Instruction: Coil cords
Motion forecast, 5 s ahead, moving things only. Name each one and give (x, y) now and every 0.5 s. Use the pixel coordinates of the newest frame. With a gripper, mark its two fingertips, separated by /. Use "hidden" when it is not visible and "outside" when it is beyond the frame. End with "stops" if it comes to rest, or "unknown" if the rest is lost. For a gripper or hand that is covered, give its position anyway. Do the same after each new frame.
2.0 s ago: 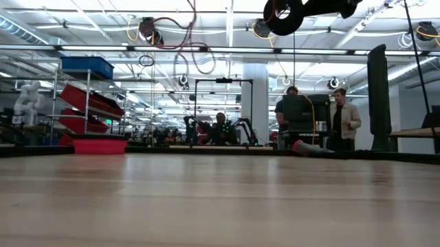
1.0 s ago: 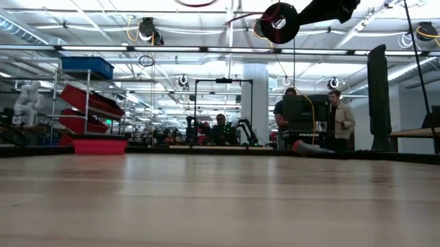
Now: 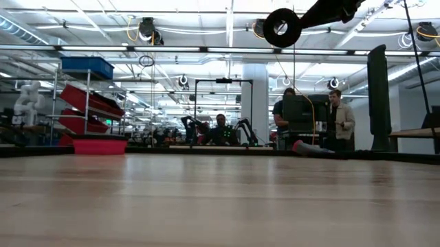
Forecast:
black spool: (283, 28) (283, 30) (282, 29) (282, 28) (280, 25) (278, 22) (275, 16) (272, 7) stops
red cord: hidden (298, 20) (248, 69) (292, 151) (290, 152) stops
robot's left gripper: outside outside outside outside outside outside (245, 30)/(252, 23) (246, 28)/(256, 18) (256, 47)/(267, 39) (253, 49)/(264, 43) (256, 50)/(264, 44)
robot's right gripper: (296, 28)/(296, 28) (296, 29)/(296, 29) (296, 28)/(296, 28) (296, 29)/(296, 29) (296, 28)/(296, 28) (291, 20)/(291, 20) (288, 13)/(288, 13) (286, 6)/(286, 6) stops

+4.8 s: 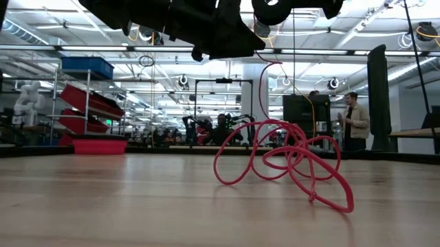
black spool: (272, 5) (272, 5) (272, 5) (274, 8) (275, 12) (270, 32) (263, 37) (259, 29) hidden hidden (275, 6)
robot's left gripper: (253, 50)/(263, 44) (257, 49)/(263, 45) (260, 47)/(260, 47) (257, 46)/(257, 46) (236, 23)/(236, 23) outside outside (264, 4)/(264, 4) (273, 53)/(273, 53) (261, 61)/(261, 61) (232, 60)/(232, 60)
robot's right gripper: (286, 5)/(286, 5) (286, 5)/(286, 5) (286, 5)/(286, 5) (288, 8)/(288, 8) (289, 12)/(289, 12) (284, 28)/(284, 28) (276, 36)/(276, 36) (274, 28)/(274, 28) (268, 6)/(268, 6) outside outside

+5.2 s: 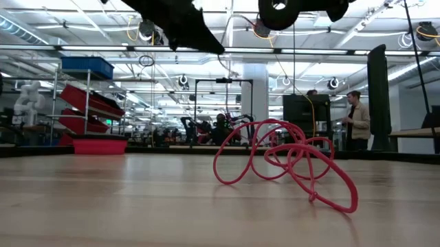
black spool: (278, 10) (281, 24) (277, 48) (274, 48) (272, 27) (273, 2) (279, 6) (279, 18) (280, 29) (276, 32) (275, 26)
robot's left gripper: (222, 50)/(222, 50) (225, 11)/(225, 11) outside (271, 2)/(271, 2) (276, 63)/(276, 63) (259, 77)/(259, 77) (233, 44)/(233, 44) (211, 20)/(211, 20) outside outside outside
robot's right gripper: (293, 9)/(293, 9) (295, 25)/(295, 25) (290, 47)/(290, 47) (288, 48)/(288, 48) (282, 18)/(282, 18) outside outside outside (295, 21)/(295, 21) (290, 25)/(290, 25) (289, 20)/(289, 20)

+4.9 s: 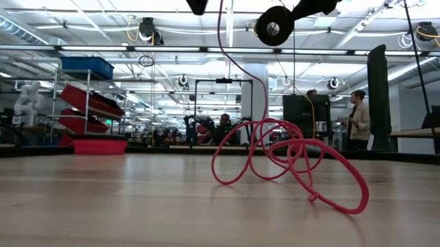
black spool: (275, 26) (277, 25) (282, 15) (276, 7) (274, 5) stops
red cord: (285, 143) (285, 154) stops
robot's left gripper: outside outside outside (247, 14)/(249, 4) (263, 31)/(266, 23) (253, 45)/(258, 41) (252, 67)/(259, 66) (263, 57)/(270, 48) (267, 55)/(275, 46) (269, 56)/(274, 50) (274, 53)/(275, 51)
robot's right gripper: (289, 20)/(289, 20) (290, 20)/(290, 20) (298, 9)/(298, 9) (291, 3)/(291, 3) outside stops

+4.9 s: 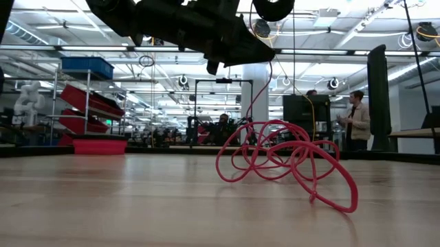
black spool: (274, 3) (274, 4) (275, 5) (276, 6) (280, 10) (277, 19) (270, 25) (256, 18) (248, 13) (245, 11) (255, 24)
robot's left gripper: (272, 54)/(273, 53) (272, 55)/(275, 52) (272, 59)/(275, 55) (267, 68)/(268, 68) (263, 57)/(263, 57) (243, 29)/(243, 29) (240, 0)/(240, 0) (256, 15)/(256, 15) (258, 66)/(258, 66) (241, 94)/(241, 94) (225, 93)/(225, 93)
robot's right gripper: outside outside outside outside (295, 7)/(295, 7) (295, 9)/(295, 9) (285, 22)/(285, 22) (271, 10)/(271, 10) (263, 5)/(263, 5) (260, 4)/(260, 4) (271, 18)/(271, 18)

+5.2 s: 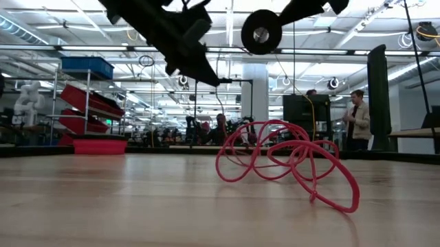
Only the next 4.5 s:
black spool: (261, 32) (268, 42) (266, 48) (266, 44) (271, 24) (274, 11) (280, 12) (288, 40) (280, 60) (271, 62)
red cord: (278, 154) (274, 151) (274, 145) (279, 142) (287, 148) (287, 153) (285, 153) (294, 148) (292, 142) (290, 140)
robot's left gripper: (217, 82)/(217, 82) (193, 57)/(193, 57) outside outside (283, 16)/(283, 16) (262, 75)/(262, 75) (215, 89)/(215, 89) (195, 24)/(195, 24) outside outside
robot's right gripper: (276, 26)/(276, 26) (281, 33)/(281, 33) (279, 41)/(279, 41) (277, 47)/(277, 47) (281, 25)/(281, 25) (289, 5)/(289, 5) (296, 6)/(296, 6) (301, 34)/(301, 34) (291, 55)/(291, 55) (284, 56)/(284, 56)

